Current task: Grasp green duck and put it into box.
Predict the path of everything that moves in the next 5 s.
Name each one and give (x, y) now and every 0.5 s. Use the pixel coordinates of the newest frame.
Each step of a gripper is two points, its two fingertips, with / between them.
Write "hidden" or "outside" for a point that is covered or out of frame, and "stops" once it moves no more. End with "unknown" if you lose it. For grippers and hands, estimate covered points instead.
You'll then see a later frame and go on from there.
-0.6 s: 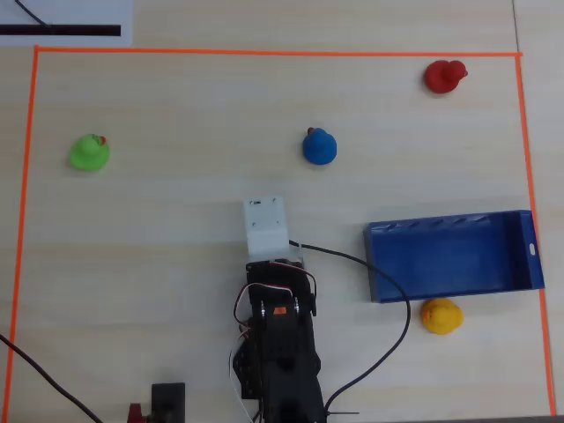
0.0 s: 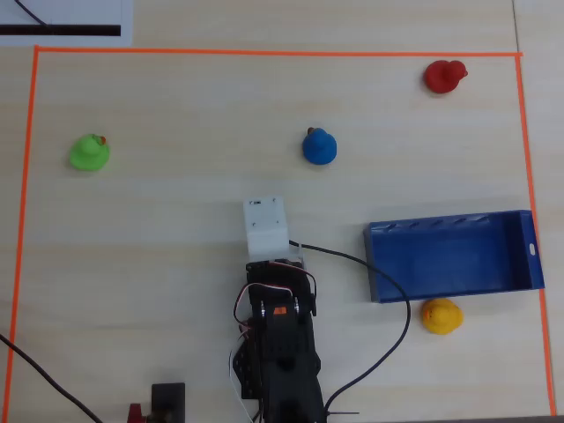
gripper: (273, 263)/(273, 263) (273, 263)/(273, 263) (273, 263)/(273, 263) (273, 263)/(273, 263) (273, 263)/(273, 263) (273, 262)/(273, 262) (269, 205)/(269, 205) (192, 155)/(172, 163) (133, 156)/(89, 181) (116, 135)/(72, 157) (117, 132)/(75, 151)

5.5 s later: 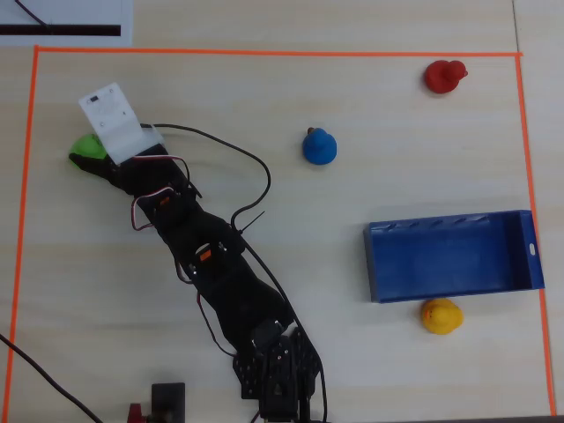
green rubber duck: (89, 152) (90, 152) (106, 140) (229, 110) (466, 202) (470, 245) (464, 256) hidden (448, 253) stops
gripper: (113, 125)/(71, 144) (105, 131)/(81, 144) (119, 122)/(113, 125) (249, 105)/(243, 103) (482, 202)/(478, 196) (496, 260)/(493, 253) (483, 264)/(477, 253) (480, 238)/(473, 226) (309, 231)/(309, 231) (278, 261)/(278, 261) (275, 262)/(269, 263)

